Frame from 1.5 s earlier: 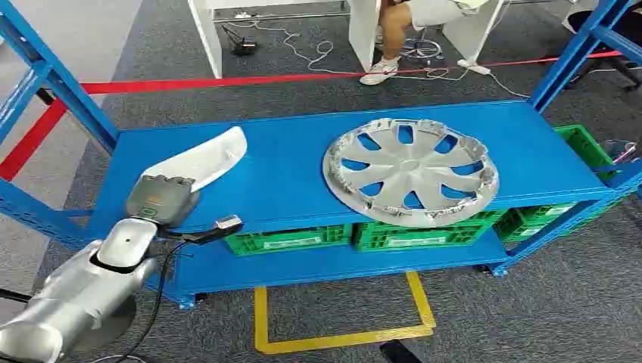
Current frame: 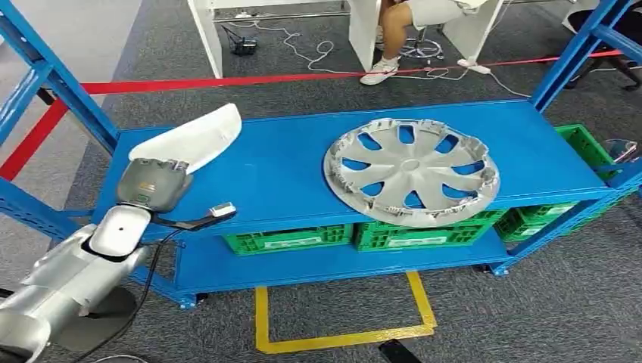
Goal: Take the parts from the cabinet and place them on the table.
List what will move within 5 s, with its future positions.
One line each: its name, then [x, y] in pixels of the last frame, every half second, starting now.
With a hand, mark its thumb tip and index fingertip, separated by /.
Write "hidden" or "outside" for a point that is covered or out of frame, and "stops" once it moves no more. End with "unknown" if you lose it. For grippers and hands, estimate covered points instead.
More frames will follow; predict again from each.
white curved plastic cover: [188, 143] [186, 148] [185, 153] [189, 154] [191, 155] [191, 156] [191, 158] [171, 168] [150, 178] [137, 180] [120, 183]
left robot hand: [191, 172]/[184, 163] [189, 176]/[181, 167] [187, 180]/[179, 171] [191, 180]/[184, 171] [193, 181]/[185, 172] [193, 181]/[186, 172] [193, 184]/[186, 175] [173, 194]/[165, 184] [152, 203]/[143, 194] [140, 206]/[131, 197] [124, 210]/[114, 200]

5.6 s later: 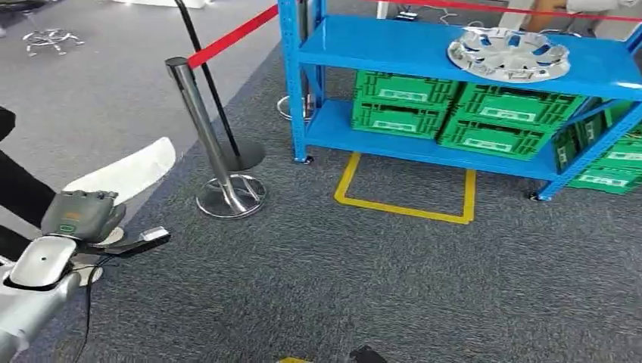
white curved plastic cover: [120, 176] [90, 170] [78, 175] [65, 181] [15, 191] [12, 204] [6, 203] hidden hidden hidden hidden
left robot hand: [123, 204]/[113, 194] [89, 195]/[78, 185] [78, 200]/[66, 190] [66, 206]/[54, 196] [20, 219]/[7, 210] [13, 232]/[2, 222] [7, 231]/[0, 221] outside outside outside outside

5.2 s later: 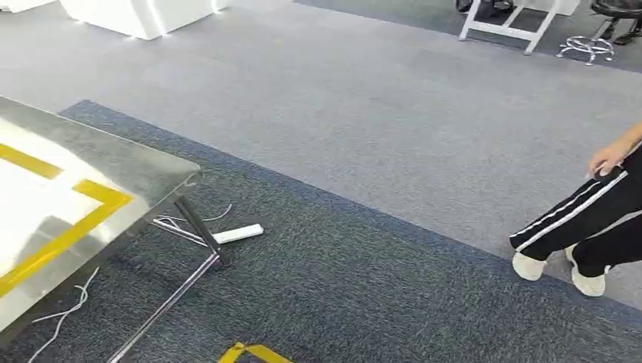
white curved plastic cover: hidden hidden hidden [2, 185] [2, 185] [1, 185] [1, 185] [4, 194] [22, 218] [10, 206] [50, 183]

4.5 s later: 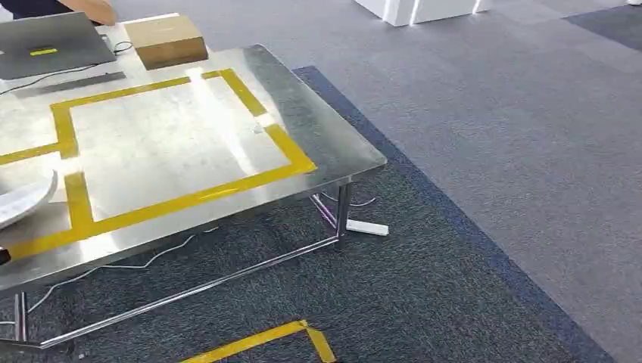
white curved plastic cover: [10, 206] [50, 183] [97, 166] [139, 153] [173, 148] [208, 143] [234, 141] [261, 138] [300, 137] [337, 135] [366, 136]

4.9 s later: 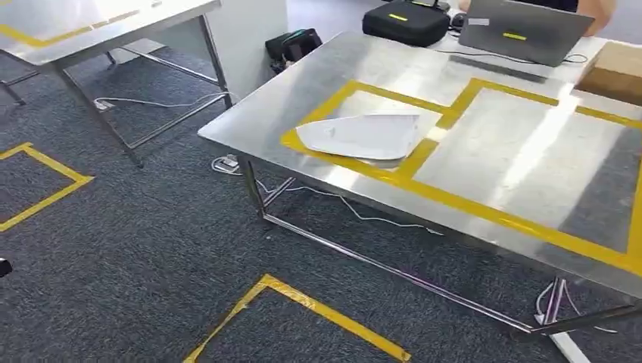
white curved plastic cover: [360, 135] [389, 139] [418, 144] [454, 154] [490, 163] [524, 174] [556, 187] [585, 199] [604, 212] [629, 225] hidden

